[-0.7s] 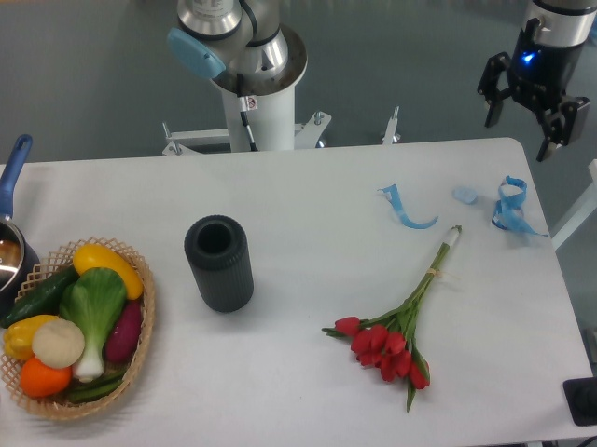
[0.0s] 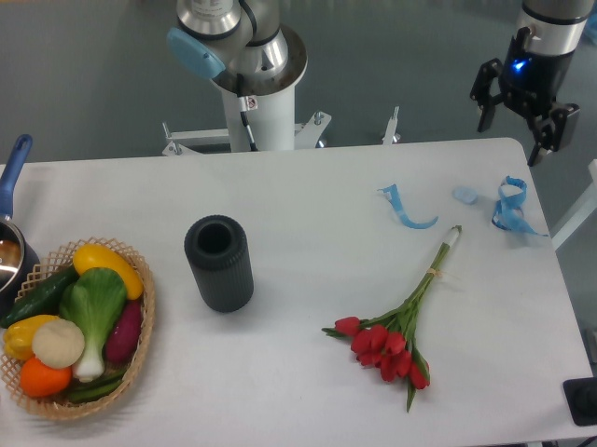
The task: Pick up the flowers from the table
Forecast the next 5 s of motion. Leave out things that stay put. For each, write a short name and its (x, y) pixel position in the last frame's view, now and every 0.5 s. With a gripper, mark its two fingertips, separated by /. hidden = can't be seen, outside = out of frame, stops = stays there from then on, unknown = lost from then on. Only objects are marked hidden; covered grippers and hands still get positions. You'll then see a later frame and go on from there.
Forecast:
red tulip bouquet: (396, 329) (396, 329) (396, 329) (396, 329) (396, 329) (396, 329) (396, 329) (396, 327) (396, 325) (378, 313) (352, 291)
gripper: (528, 160)/(482, 129) (522, 167)/(472, 139) (472, 212)/(425, 184) (439, 267)/(396, 237) (446, 297)/(403, 270) (443, 308)/(400, 282) (429, 311)/(397, 291) (422, 307)/(406, 297) (431, 299)/(421, 293) (404, 289)/(391, 284) (364, 268)/(350, 261)

